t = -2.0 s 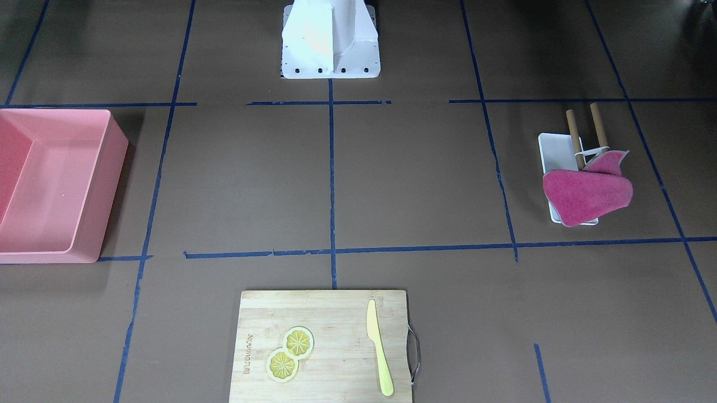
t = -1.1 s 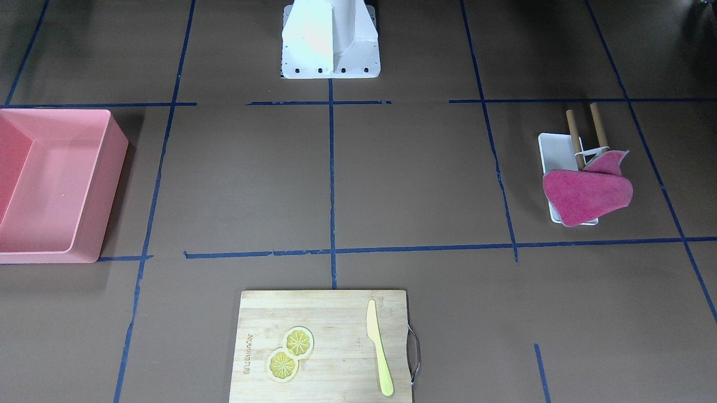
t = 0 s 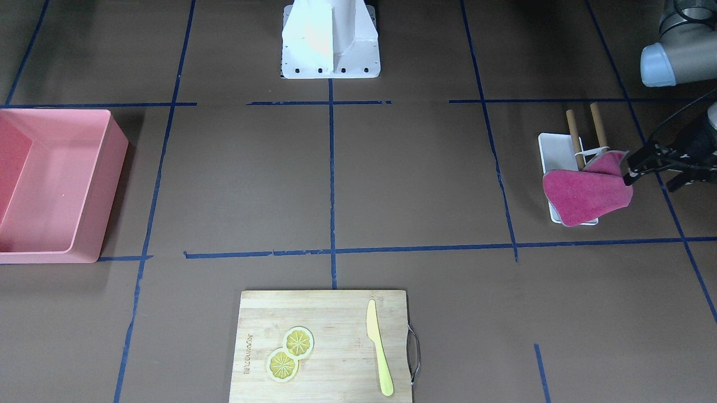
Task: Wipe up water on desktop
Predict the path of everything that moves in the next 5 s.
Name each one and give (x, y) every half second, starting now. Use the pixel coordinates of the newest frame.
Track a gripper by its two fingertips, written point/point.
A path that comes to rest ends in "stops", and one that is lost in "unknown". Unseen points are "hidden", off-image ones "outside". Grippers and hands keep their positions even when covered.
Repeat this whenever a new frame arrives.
pink cloth: (589, 190) (589, 190) (589, 190) (589, 191) (589, 191) (582, 198) (540, 203) (457, 190) (381, 160) (344, 139) (333, 129)
robot's left gripper: (664, 190)/(624, 184) (637, 194)/(601, 190) (626, 194)/(599, 191) (613, 193)/(610, 192) (614, 190)/(612, 190) (609, 191)/(607, 191) (572, 200)/(570, 201) (470, 184)/(469, 185) (396, 154)/(395, 155) (360, 132)/(359, 133) (339, 119)/(338, 120)
robot's right gripper: outside outside outside outside outside outside outside (48, 184)/outside (159, 177)/(117, 216) (265, 153)/(229, 191) (305, 132)/(273, 169)

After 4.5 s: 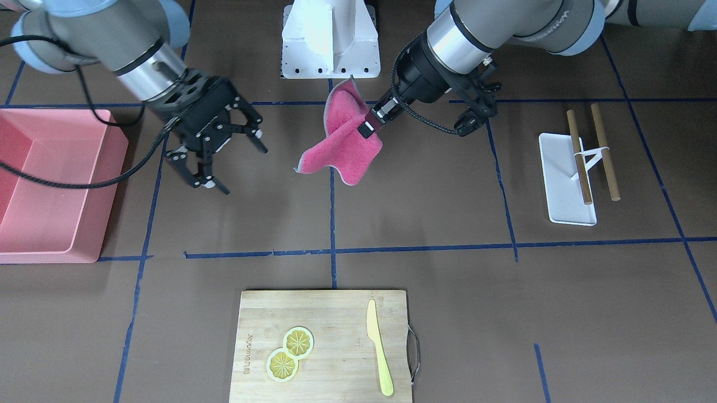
pink cloth: (344, 139) (334, 129) (324, 120) (324, 119) (325, 119) (326, 119) (318, 127) (294, 147) (271, 167) (252, 177) (237, 180)
robot's left gripper: (360, 133)/(359, 134) (340, 120)/(339, 120) (336, 117)/(335, 118) (333, 114)/(332, 115) (333, 113)/(332, 113) (334, 114)/(333, 115) (356, 116)/(340, 124) (431, 136)/(398, 143) (494, 149)/(455, 146) (613, 164)/(567, 154) outside/(699, 163)
robot's right gripper: (263, 154)/(227, 192) (304, 133)/(272, 169) (319, 122)/(290, 157) (323, 121)/(294, 155) (321, 129)/(303, 150) (314, 137)/(314, 137) (310, 137)/(310, 138) (293, 150)/(292, 151) (264, 157)/(263, 157) (242, 152)/(241, 152) (224, 154)/(223, 154)

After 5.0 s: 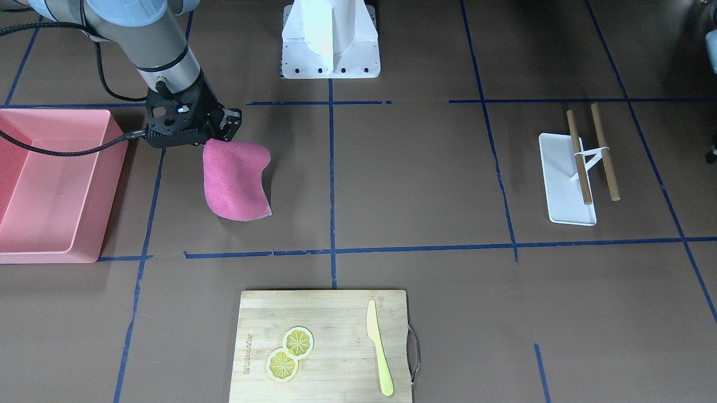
pink cloth: (235, 180) (234, 182) (245, 183) (281, 185) (317, 187) (297, 187) (262, 187) (228, 187) (222, 186) (229, 186) (236, 185)
robot's left gripper: outside/(706, 162) outside outside outside outside outside outside outside outside outside outside
robot's right gripper: (222, 154)/(222, 154) (218, 154)/(218, 154) (232, 151)/(231, 151) (314, 168)/(314, 168) (361, 173)/(361, 173) (295, 176)/(294, 176) (201, 168)/(201, 168) (162, 170)/(161, 170) (249, 166)/(249, 166) (284, 159)/(284, 159) (261, 163)/(260, 163)

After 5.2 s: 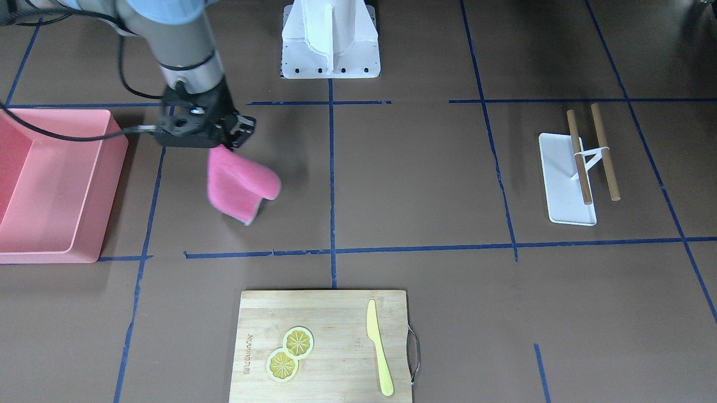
pink cloth: (239, 185) (115, 173) (26, 165) (9, 168) (25, 181) (52, 195) stops
robot's right gripper: (230, 158)/(229, 158) (107, 131)/(106, 131) outside outside outside outside outside outside outside outside outside

